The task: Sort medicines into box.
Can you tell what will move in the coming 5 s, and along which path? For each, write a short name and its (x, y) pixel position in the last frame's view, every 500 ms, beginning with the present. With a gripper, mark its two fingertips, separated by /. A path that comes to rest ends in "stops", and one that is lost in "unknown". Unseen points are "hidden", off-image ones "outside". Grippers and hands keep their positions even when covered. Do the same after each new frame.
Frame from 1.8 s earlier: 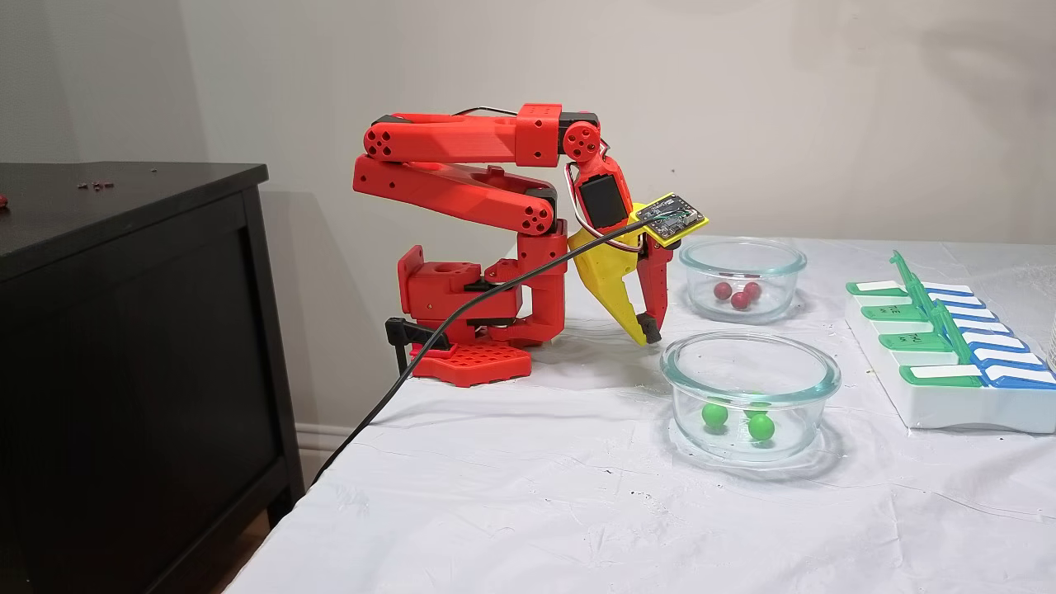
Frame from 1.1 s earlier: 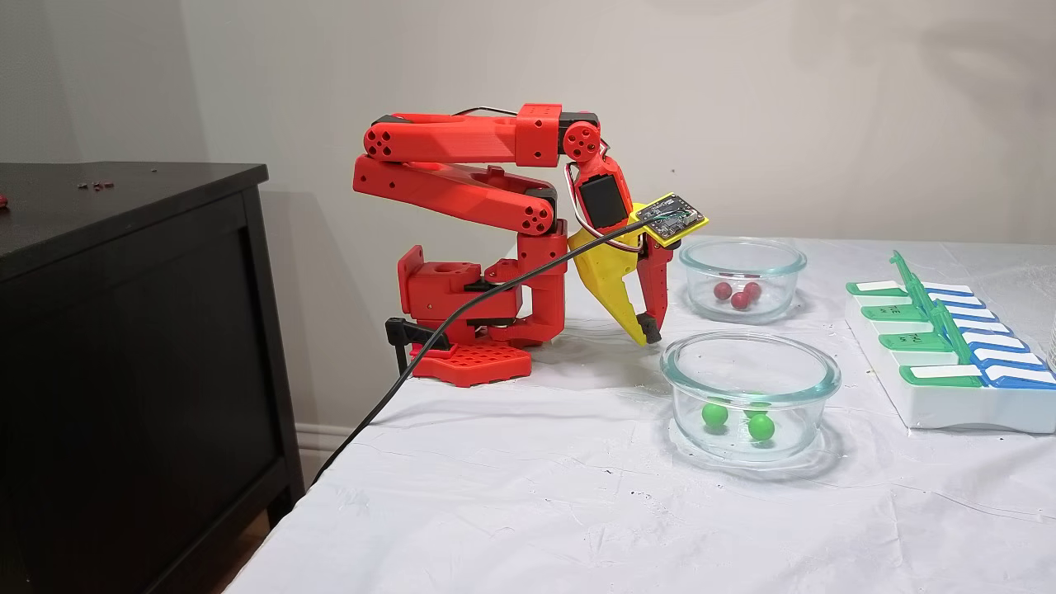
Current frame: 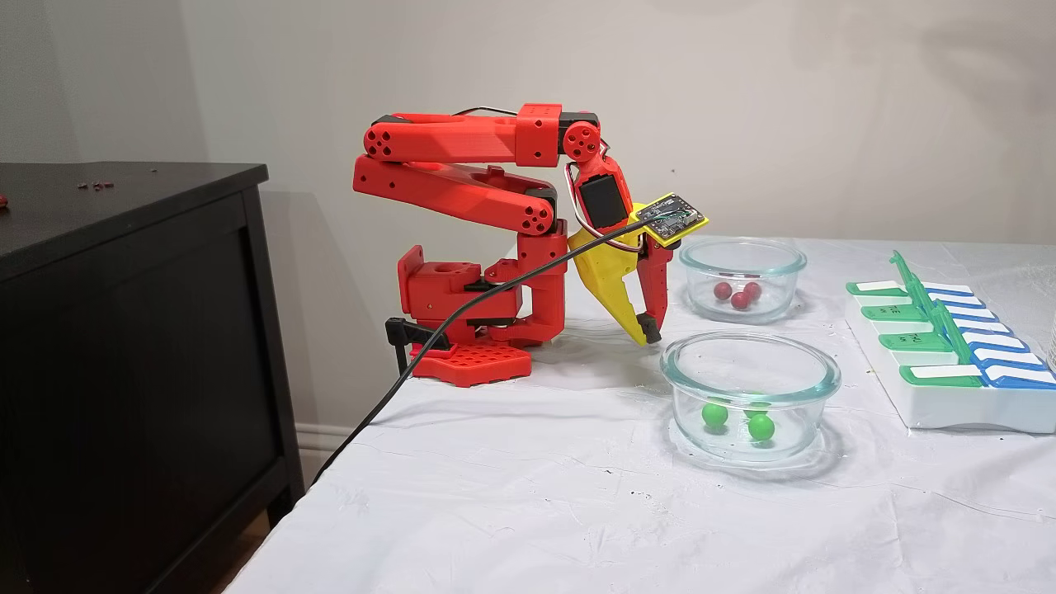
yellow and red gripper: (645, 345)/(655, 340) (637, 353)/(647, 345) (678, 307)/(688, 299) (710, 235)/(720, 227) (729, 201)/(739, 194) (731, 235)/(744, 230) (724, 250)/(743, 244) (717, 265)/(741, 258) (714, 280)/(742, 269) (714, 291)/(742, 273) (711, 292)/(737, 273)

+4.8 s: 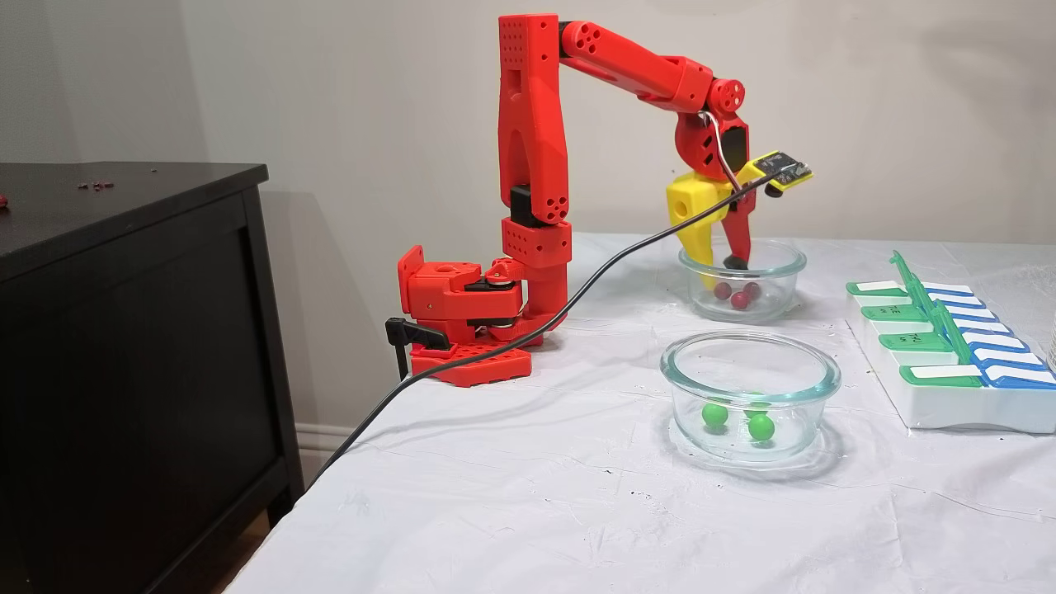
red ball: (723, 290) (723, 290) (723, 290) (723, 290) (723, 290) (723, 290) (723, 290) (723, 290) (716, 276) (730, 250) (799, 256)
red ball: (751, 290) (750, 290) (750, 290) (749, 290) (751, 290) (751, 290) (751, 290) (750, 290) (741, 289) (727, 291) (716, 295)
yellow and red gripper: (711, 290)/(738, 271) (711, 294)/(737, 277) (711, 297)/(736, 284) (711, 300)/(736, 290) (711, 300)/(737, 292) (711, 300)/(741, 290) (712, 301)/(739, 291) (712, 302)/(731, 292) (705, 287)/(723, 280) (719, 260)/(738, 256) (790, 268)/(809, 260)

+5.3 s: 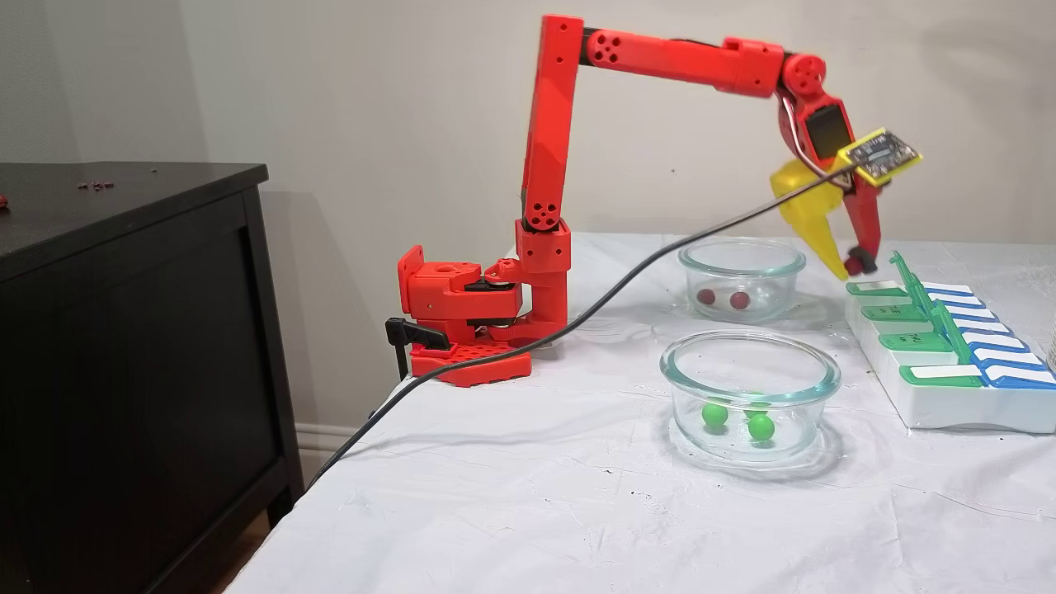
red ball: (853, 266) (865, 292) (830, 294) (856, 270) (877, 255) (874, 266) (886, 264) hidden hidden hidden hidden
yellow and red gripper: (845, 279)/(866, 267) (856, 305)/(876, 297) (820, 307)/(842, 302) (847, 284)/(868, 275) (869, 270)/(889, 258) (866, 280)/(886, 269) (878, 279)/(899, 266) (870, 307)/(904, 279) (811, 286)/(837, 267) (751, 265)/(770, 256) (710, 258)/(727, 255)

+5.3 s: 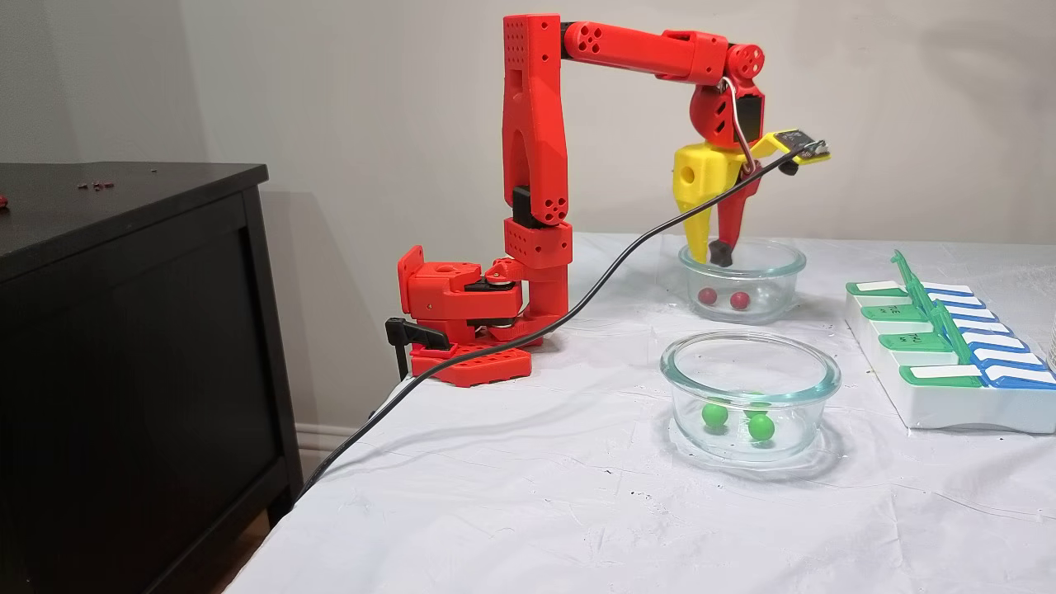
red ball: (706, 297) (706, 297) (706, 297) (706, 295) (752, 270) (797, 244) (869, 278) (916, 307) (891, 311) (877, 306) (904, 300)
red ball: (739, 300) (738, 300) (733, 297) (713, 300) (738, 302) (764, 304) stops
yellow and red gripper: (701, 267)/(723, 264) (702, 287)/(725, 277) (698, 300)/(721, 292) (696, 302)/(714, 295) (742, 279)/(761, 272) (787, 256)/(807, 249) (859, 293)/(880, 282) (904, 320)/(926, 309) (880, 324)/(903, 314) (865, 318)/(890, 310) (889, 317)/(917, 305)

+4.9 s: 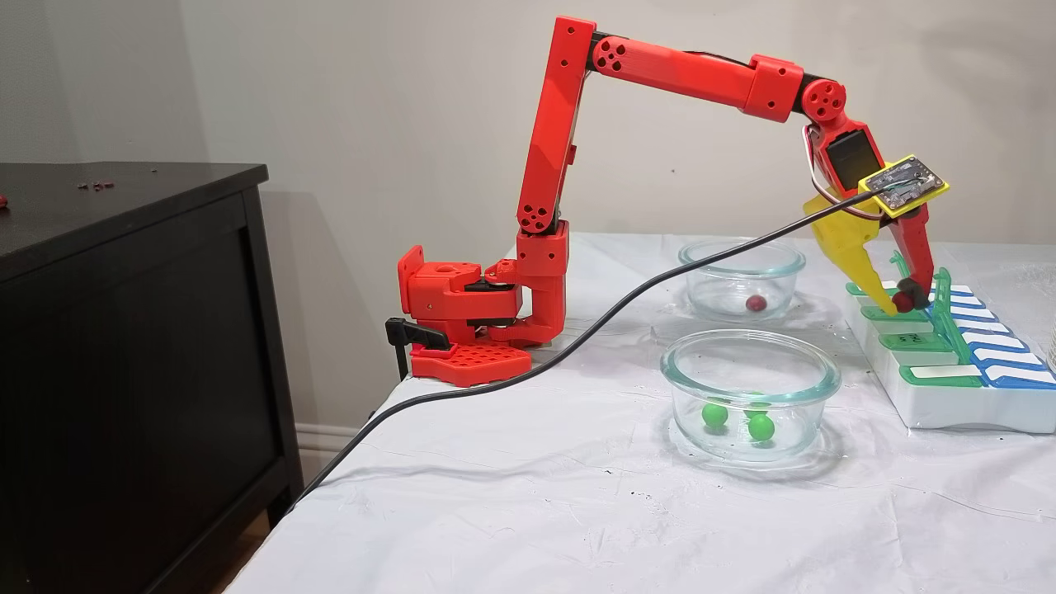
yellow and red gripper: (893, 314)/(917, 304) (880, 326)/(916, 310) (811, 300)/(836, 289) (737, 271)/(750, 267) (740, 284)/(759, 270) (749, 299)/(774, 275) (748, 304)/(770, 286) (746, 308)/(764, 296) (751, 311)/(768, 300) (756, 313)/(771, 303) (762, 315)/(775, 307)

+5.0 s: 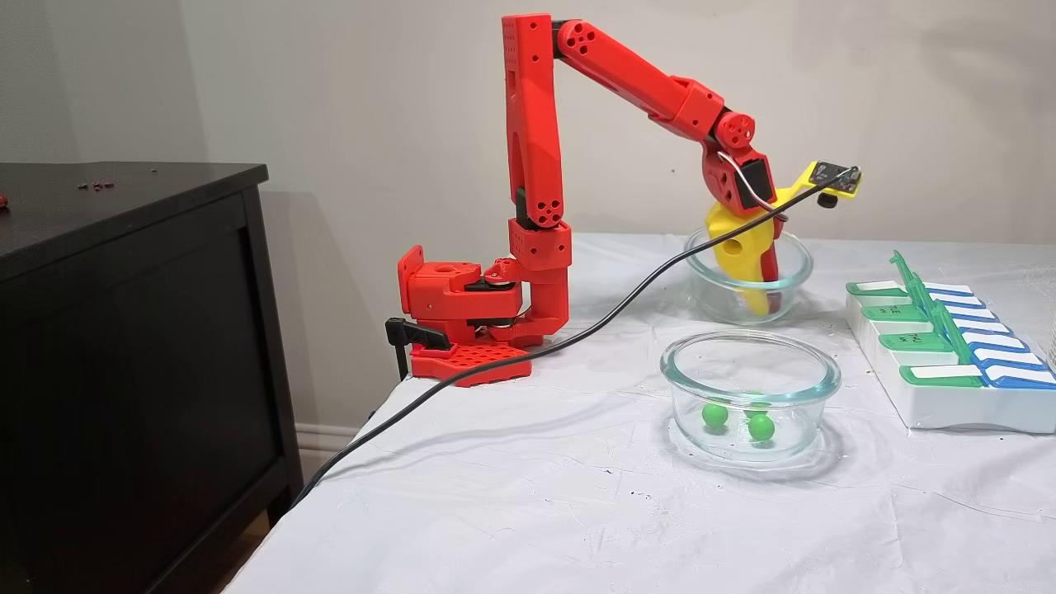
red ball: (771, 304) (758, 298) (771, 274) (821, 220) (867, 280) (894, 317) (916, 343) hidden hidden hidden hidden
yellow and red gripper: (762, 315)/(776, 307) (749, 310)/(763, 302) (761, 286)/(778, 276) (812, 235)/(832, 221) (856, 294)/(880, 281) (882, 332)/(907, 318) (903, 356)/(929, 342) (911, 364)/(942, 345) (889, 341)/(907, 329) (807, 300)/(821, 295) (753, 345)/(770, 343)

